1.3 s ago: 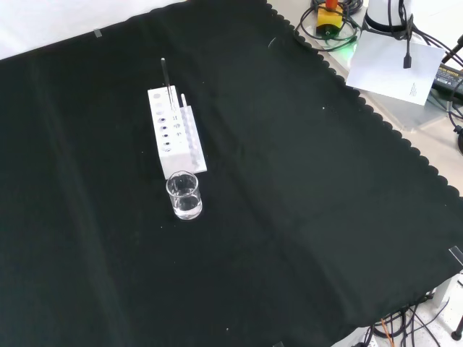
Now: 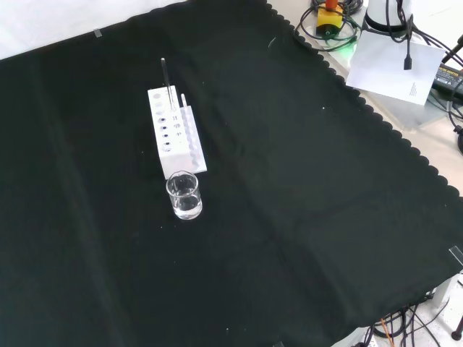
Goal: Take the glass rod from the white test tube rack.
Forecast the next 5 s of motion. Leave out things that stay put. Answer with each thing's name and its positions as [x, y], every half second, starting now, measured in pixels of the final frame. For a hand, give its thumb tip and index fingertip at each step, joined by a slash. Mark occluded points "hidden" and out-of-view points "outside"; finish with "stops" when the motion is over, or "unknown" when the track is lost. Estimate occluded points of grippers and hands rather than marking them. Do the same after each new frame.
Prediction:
white robot hand: outside outside [178, 14]/[116, 0] [173, 21]/[112, 4] [170, 39]/[113, 24] [170, 53]/[117, 41] [171, 63]/[121, 54] [171, 73]/[125, 67] [173, 73]/[143, 72] [174, 75]/[163, 75] [172, 77]/[161, 78]

